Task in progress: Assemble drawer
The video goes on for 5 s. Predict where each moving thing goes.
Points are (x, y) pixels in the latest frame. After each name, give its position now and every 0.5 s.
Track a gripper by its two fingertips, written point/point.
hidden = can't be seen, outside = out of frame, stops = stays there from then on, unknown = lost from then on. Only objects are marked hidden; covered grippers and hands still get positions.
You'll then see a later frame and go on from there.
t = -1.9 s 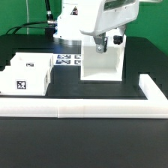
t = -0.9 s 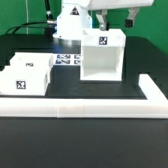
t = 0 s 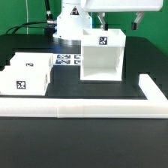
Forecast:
white drawer housing: (103, 55) (103, 55) (103, 55) (102, 55) (102, 56) (101, 64) (99, 71) (100, 72) (108, 70) (116, 68) (121, 67)
gripper: (107, 30)/(131, 30) (106, 36)/(130, 36) (113, 38)/(128, 38) (120, 38)/(121, 38) (120, 38)/(121, 38) (122, 45)/(124, 45) (121, 53)/(123, 53) (124, 53)/(126, 53) (131, 53)/(133, 53) (132, 52)/(134, 52) (133, 53)/(134, 53)

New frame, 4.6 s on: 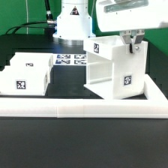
white drawer housing: (116, 67) (122, 67) (128, 72) (131, 74) stops
gripper: (131, 52)/(132, 53) (133, 53)/(134, 53) (138, 60)/(140, 60) (142, 64)/(143, 64) (138, 62)/(148, 67) (137, 61)/(151, 67) (131, 39)/(154, 41) (121, 38)/(152, 38) (102, 39)/(134, 35) (64, 42)/(94, 37) (43, 51)/(71, 47)

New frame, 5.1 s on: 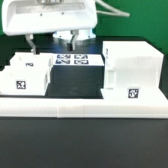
white drawer tray with knob: (24, 80) (24, 80) (24, 80) (24, 80) (24, 80) (25, 80) (27, 80) (30, 79) (42, 73) (47, 71) (56, 75)
gripper: (39, 53)/(67, 50) (33, 59)/(61, 56) (41, 65)/(67, 64) (40, 67)/(66, 65) (34, 79)/(60, 78) (36, 81)/(58, 81) (47, 81)/(49, 81) (47, 81)/(49, 81) (60, 71)/(62, 70) (60, 69)/(62, 69) (65, 71)/(66, 71)

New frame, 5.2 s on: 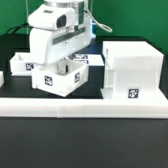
white drawer tray with knob: (60, 77) (70, 82) (75, 85) (75, 85) (74, 86) (75, 86) (78, 86) (82, 86) (84, 87) (88, 88) (88, 89)
gripper: (64, 72)/(65, 71) (65, 76)/(65, 75) (69, 78)/(69, 78) (66, 78)/(66, 78) (66, 79)/(66, 78) (69, 81)/(70, 80) (72, 82)/(72, 81) (73, 83)/(73, 82) (78, 84)/(78, 84) (79, 85)/(79, 84) (80, 86)/(80, 85)

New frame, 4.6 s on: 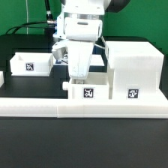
white drawer tray with knob: (89, 89) (88, 88) (93, 89) (91, 89) stops
gripper: (79, 85)/(79, 85) (79, 86)/(79, 85) (83, 86)/(83, 85) (83, 86)/(83, 85) (82, 85)/(82, 84) (83, 85)/(83, 85) (83, 86)/(83, 85) (83, 86)/(83, 85) (83, 85)/(84, 85) (83, 85)/(83, 84) (81, 85)/(81, 84)

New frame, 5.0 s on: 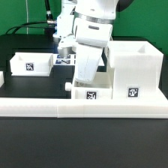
white drawer tray with knob: (92, 90) (92, 89) (94, 90) (94, 90) (94, 90) (95, 90) (96, 90) (96, 89) (95, 90) (94, 92) (91, 92)
gripper: (81, 85)/(81, 84) (83, 85)/(83, 84) (82, 86)/(82, 85) (83, 87)/(83, 86) (82, 86)/(82, 86) (82, 87)/(82, 87) (82, 88)/(82, 87) (83, 88)/(83, 87) (82, 87)/(82, 87) (78, 82)/(79, 75) (71, 67)/(71, 59)

